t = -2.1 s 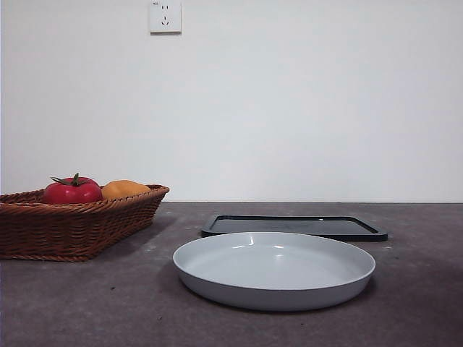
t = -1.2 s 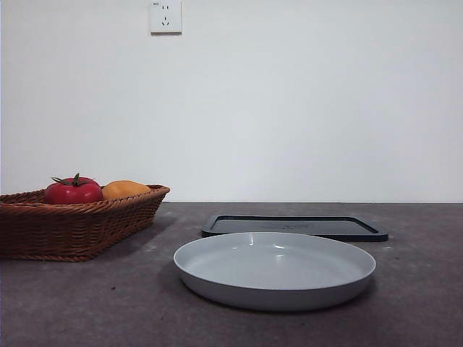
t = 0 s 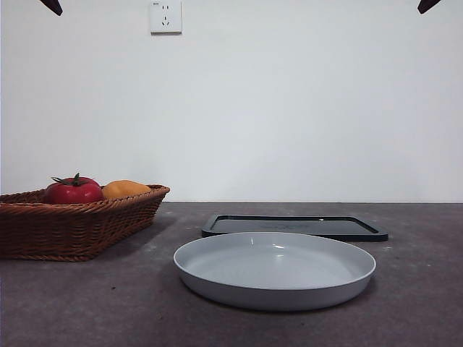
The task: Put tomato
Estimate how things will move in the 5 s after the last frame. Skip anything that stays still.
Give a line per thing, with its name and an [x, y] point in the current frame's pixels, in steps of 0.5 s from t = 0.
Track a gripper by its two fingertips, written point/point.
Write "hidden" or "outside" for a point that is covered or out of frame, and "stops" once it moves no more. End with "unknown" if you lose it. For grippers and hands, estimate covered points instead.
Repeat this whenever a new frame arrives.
red tomato: [73, 203] [73, 203] [73, 203] [73, 203] [72, 184] [122, 148] [230, 167] [273, 213] [278, 241] stops
left gripper: [0, 51]/[60, 15] [1, 73]/[65, 37] [24, 159]/[90, 137] [42, 195]/[104, 187] [45, 193]/[105, 189] [98, 155]/[159, 156] [203, 171]/[273, 176] [243, 216]/[317, 226] [244, 228]/[321, 231] [210, 137]/[285, 117] [134, 50]/[204, 18]

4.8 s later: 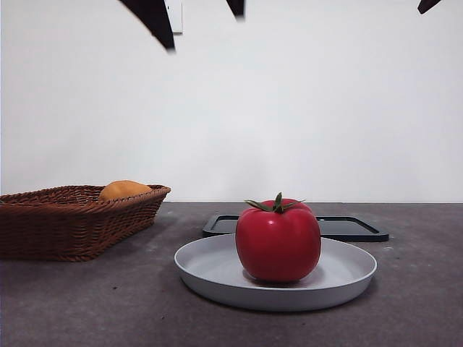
red tomato: [278, 241] [278, 241] [278, 241] [278, 241] [278, 241] [278, 241] [278, 240] [274, 230] [283, 164] [282, 197] [282, 205]
left gripper: [172, 51]/[240, 18] [88, 49]/[160, 18] [42, 43]/[113, 11] [54, 34]/[120, 0] stops
right gripper: [376, 0]/[420, 12] [376, 0]/[420, 12] [376, 0]/[420, 12] [385, 0]/[434, 24] [346, 30]/[405, 72] [240, 130]/[307, 158] [230, 221]/[298, 222] [239, 230]/[299, 217] [259, 166]/[306, 161] [261, 200]/[301, 195] [255, 187]/[303, 187]

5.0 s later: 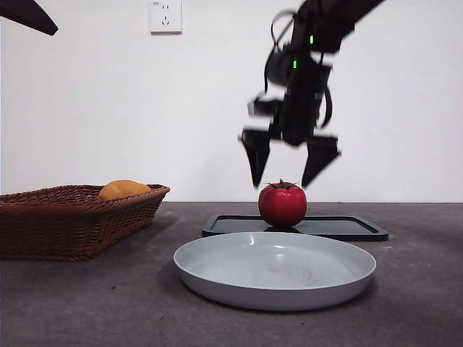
left gripper: [54, 34]/[120, 0] [54, 34]/[120, 0] [54, 34]/[120, 0] [54, 34]/[120, 0] [69, 23]/[105, 2] [82, 13]/[93, 3] [49, 40]/[59, 31] outside outside outside outside

